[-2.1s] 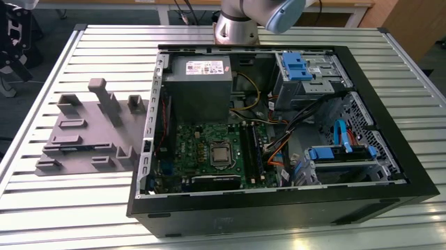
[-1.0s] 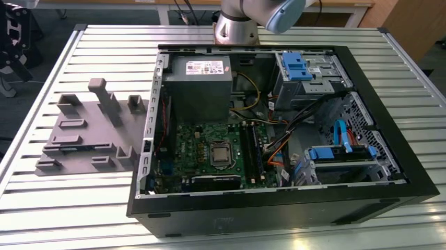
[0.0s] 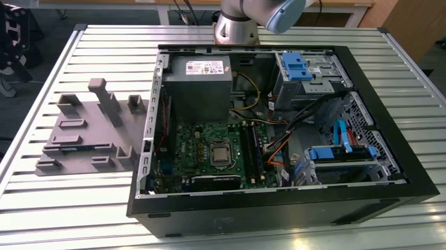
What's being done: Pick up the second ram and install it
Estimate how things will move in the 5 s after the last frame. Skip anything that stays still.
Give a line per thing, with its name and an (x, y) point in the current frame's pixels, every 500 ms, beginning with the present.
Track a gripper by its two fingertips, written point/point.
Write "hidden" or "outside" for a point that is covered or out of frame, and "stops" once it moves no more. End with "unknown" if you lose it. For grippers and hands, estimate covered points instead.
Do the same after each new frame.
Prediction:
gripper: (25, 81)/(24, 81) (25, 82)/(25, 82) (25, 83)/(25, 83) (25, 84)/(25, 84) (26, 85)/(26, 85) (26, 85)/(26, 86) (26, 85)/(26, 86) (29, 81)/(24, 90) (31, 78)/(22, 95) (35, 80)/(25, 99) (38, 84)/(28, 103)

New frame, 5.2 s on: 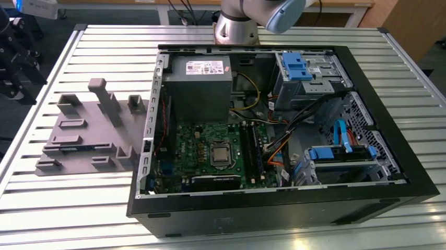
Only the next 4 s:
gripper: (39, 85)/(29, 104) (40, 86)/(30, 105) (40, 86)/(30, 105) (41, 87)/(31, 106) (42, 88)/(32, 107) (45, 92)/(36, 110) (48, 95)/(39, 114) (50, 99)/(41, 118) (52, 103)/(44, 122)

